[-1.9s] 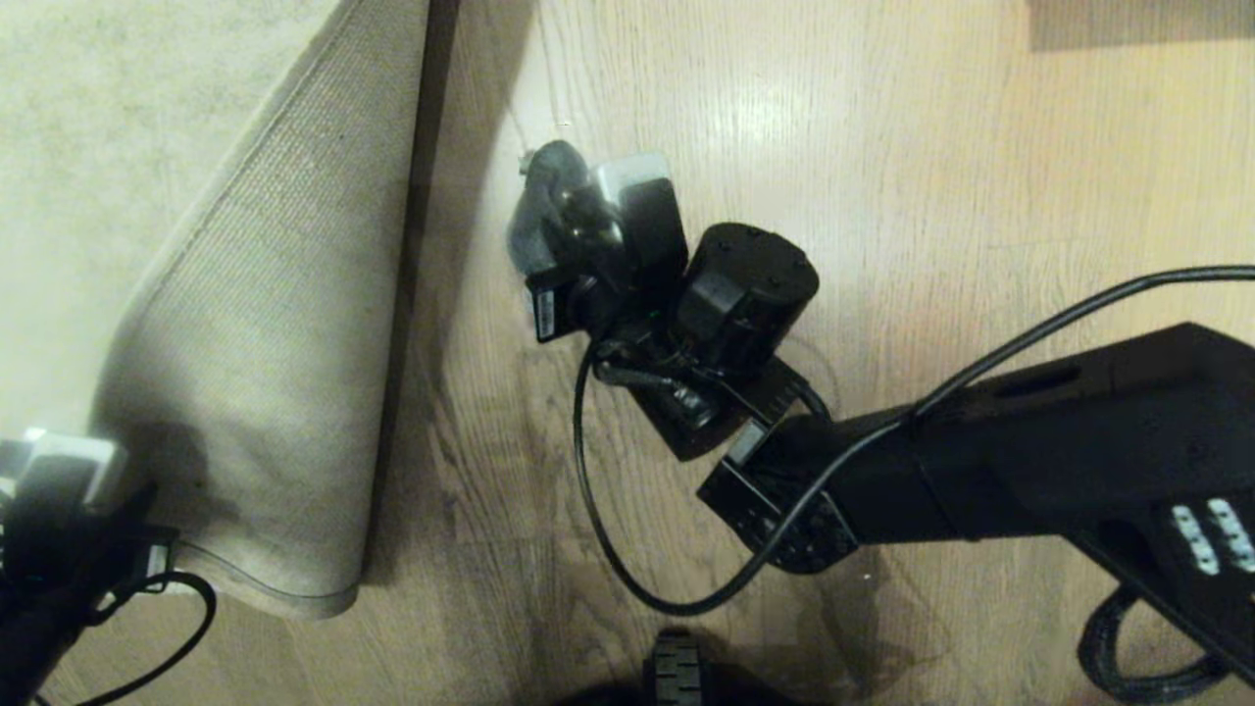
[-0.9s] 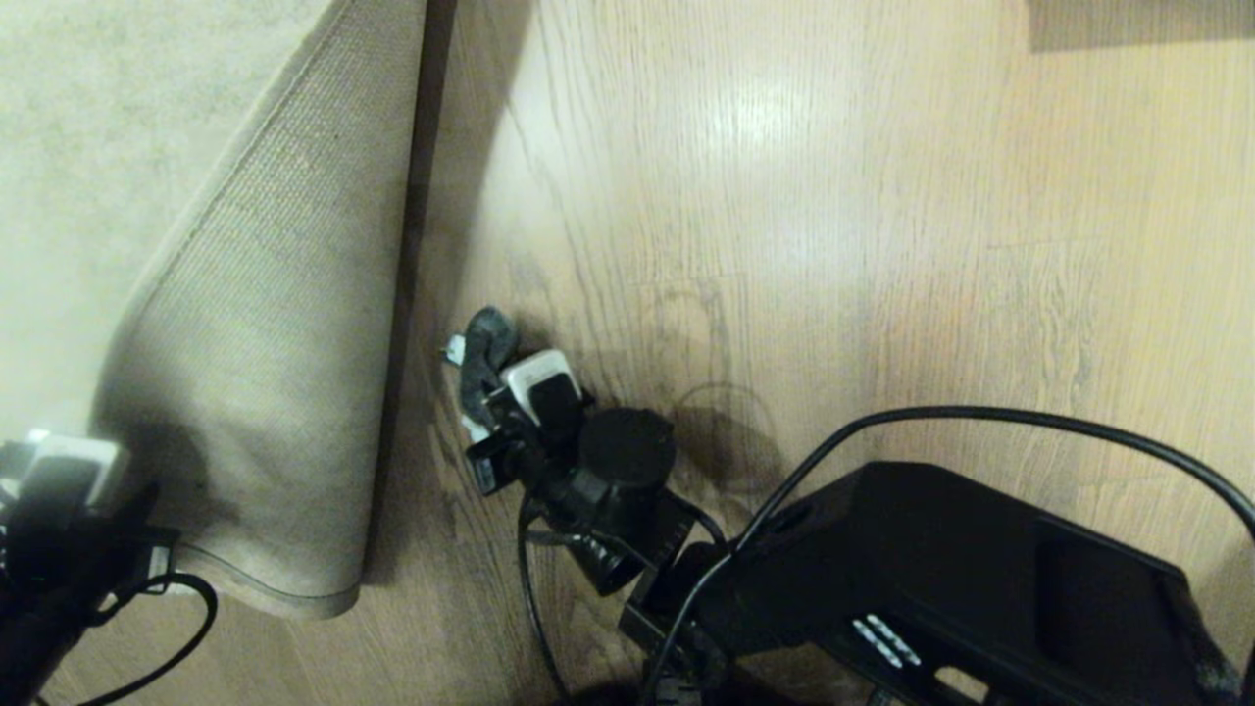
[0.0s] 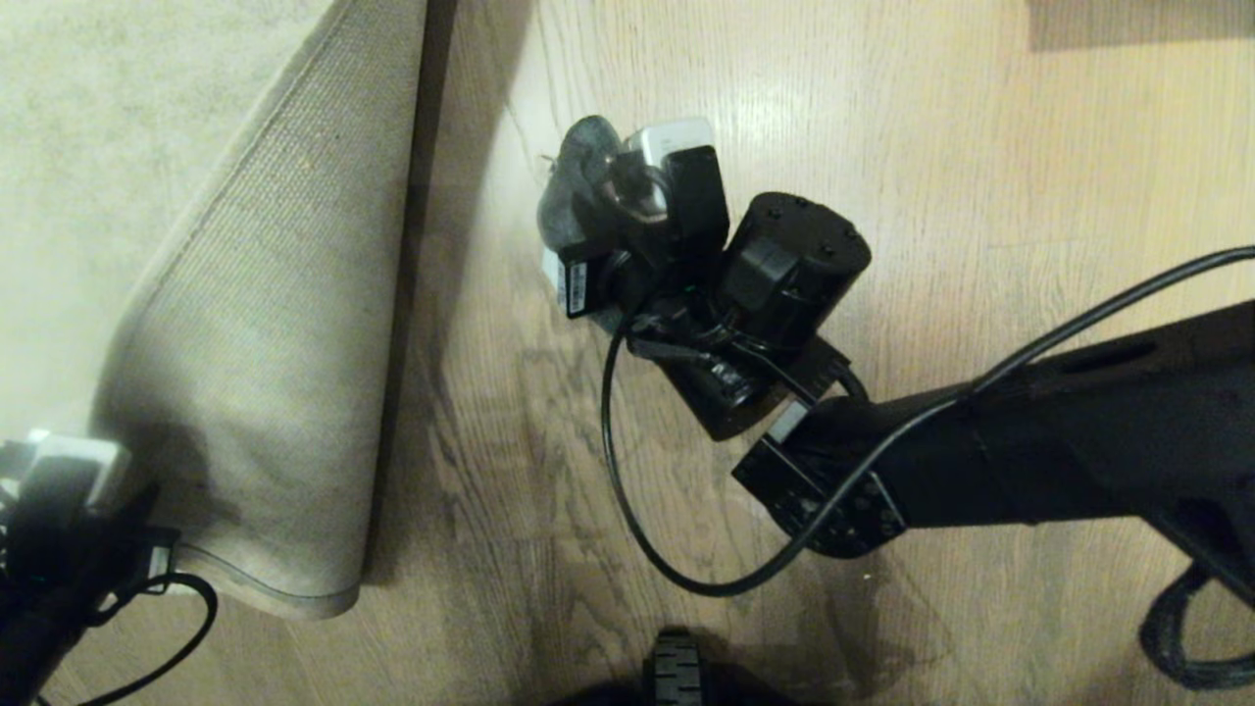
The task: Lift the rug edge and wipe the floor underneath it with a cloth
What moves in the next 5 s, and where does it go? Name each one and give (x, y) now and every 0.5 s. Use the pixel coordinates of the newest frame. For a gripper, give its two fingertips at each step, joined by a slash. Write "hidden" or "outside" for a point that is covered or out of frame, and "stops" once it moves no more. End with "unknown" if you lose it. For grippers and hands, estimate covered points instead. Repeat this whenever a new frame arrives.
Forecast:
gray and pale blue cloth: (592, 210) (550, 291) (491, 406) (482, 376) (515, 276) (598, 247) (697, 243) (796, 239) (1011, 286) (1170, 404) (1147, 526)
robot's left gripper: (150, 497)/(161, 498) (152, 498)/(163, 499) (163, 498)/(174, 499) (165, 499)/(175, 501) (168, 502)/(178, 503) (168, 502)/(179, 503) (168, 502)/(179, 503) (170, 504)/(180, 505) (178, 508)/(188, 509) (189, 514)/(199, 515) (199, 517)/(209, 518)
robot's right gripper: (574, 191)/(578, 190) (526, 296)/(531, 294) (427, 467)/(432, 463) (455, 385)/(459, 383) (524, 237)/(527, 236) (548, 133)/(553, 132) (645, 173)/(649, 172) (860, 218)/(864, 217) (1085, 281)/(1090, 281) outside outside

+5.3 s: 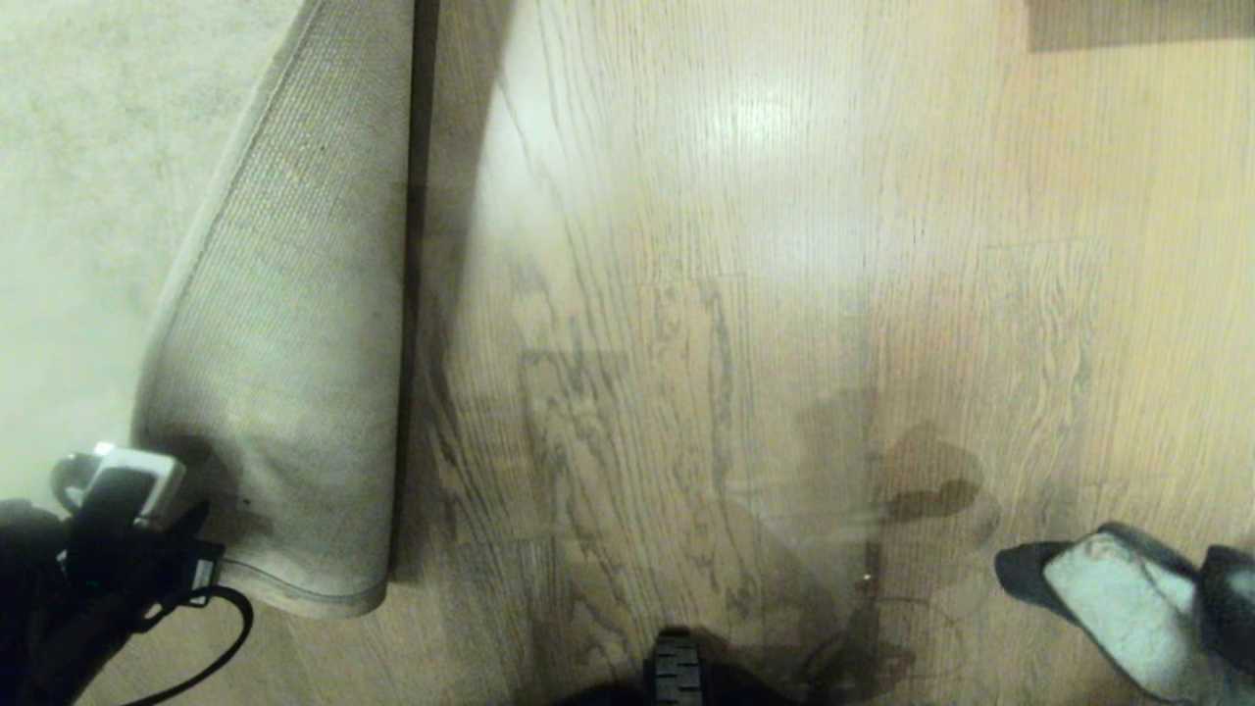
light gray rug: (204, 296) (204, 296) (204, 296) (206, 296) (206, 296) (217, 291) (235, 283) (255, 277) (266, 278) (279, 285) (306, 294)
gray and pale blue cloth: (1149, 612) (1127, 627) stops
robot's left gripper: (201, 517)/(210, 519) (207, 516)/(217, 518) (211, 517)/(220, 519) (212, 518)/(222, 519) (212, 516)/(221, 517) (220, 505)/(230, 505) (223, 494)/(287, 496) (240, 466)/(328, 459) (218, 433)/(320, 427) (174, 446)/(287, 436) (155, 455)/(270, 440)

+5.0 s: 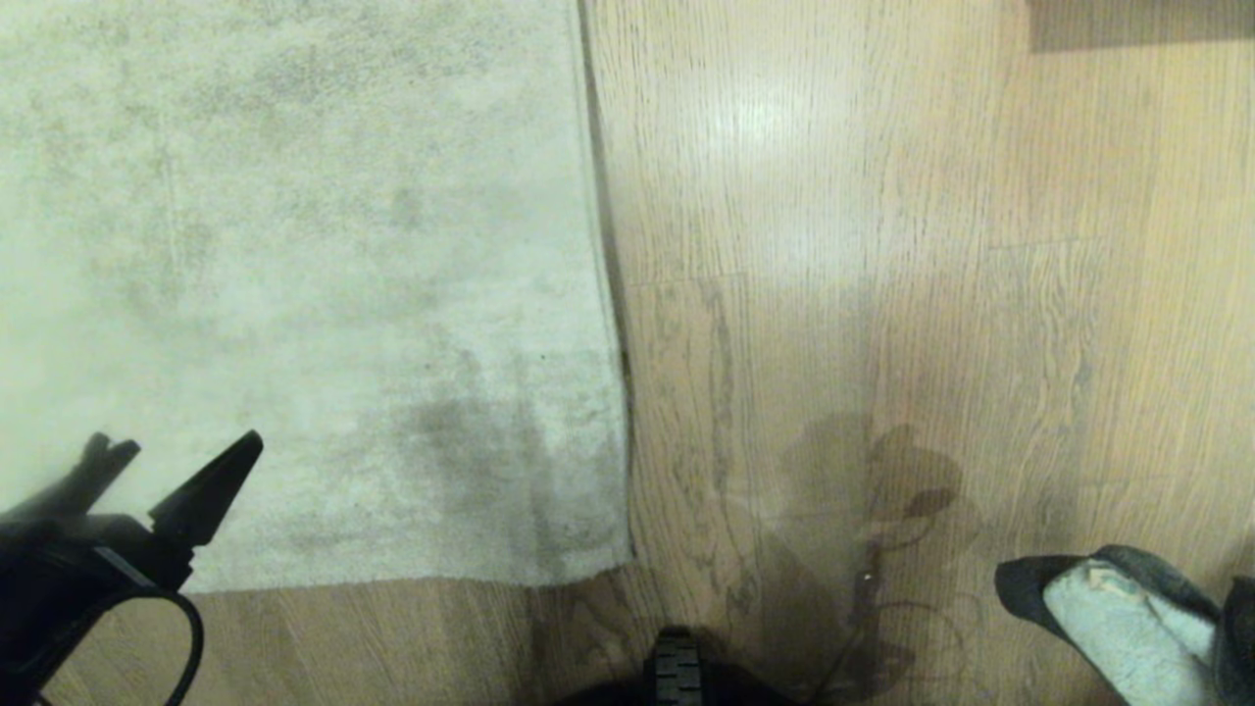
robot's left gripper: (155, 455)/(270, 440) (147, 469)/(259, 449) (232, 512)/(252, 508) (331, 570)/(334, 570) (406, 538)/(408, 538) (490, 547)/(492, 548) (521, 553)/(523, 553) (541, 530)/(543, 531) stops

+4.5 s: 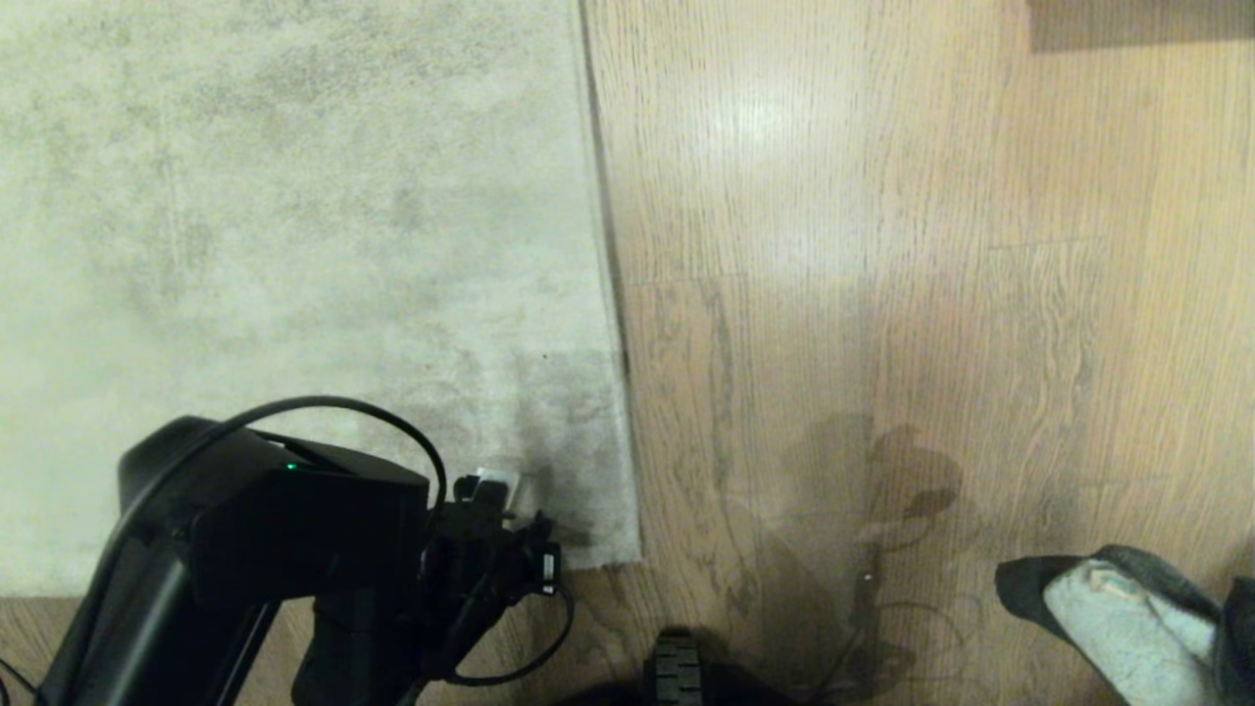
robot's left gripper: (549, 533)/(551, 534) (551, 531)/(552, 531) (550, 525)/(552, 525) (505, 565)/(507, 566) (419, 555)/(422, 555) (335, 495)/(337, 495) (233, 442)/(236, 441) (213, 467)/(216, 467) (170, 542)/(174, 541) (120, 671)/(124, 671) outside

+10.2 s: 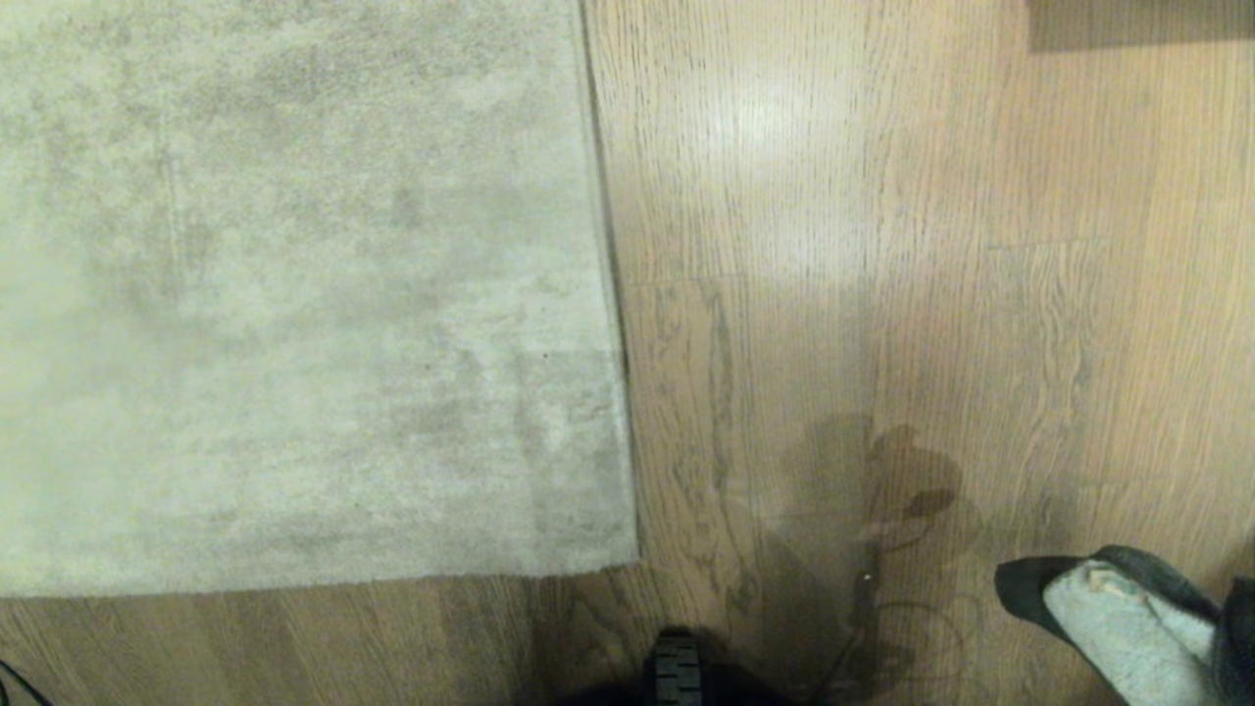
light gray rug: (308, 294) (302, 292) (266, 290) (235, 288) (206, 286) stops

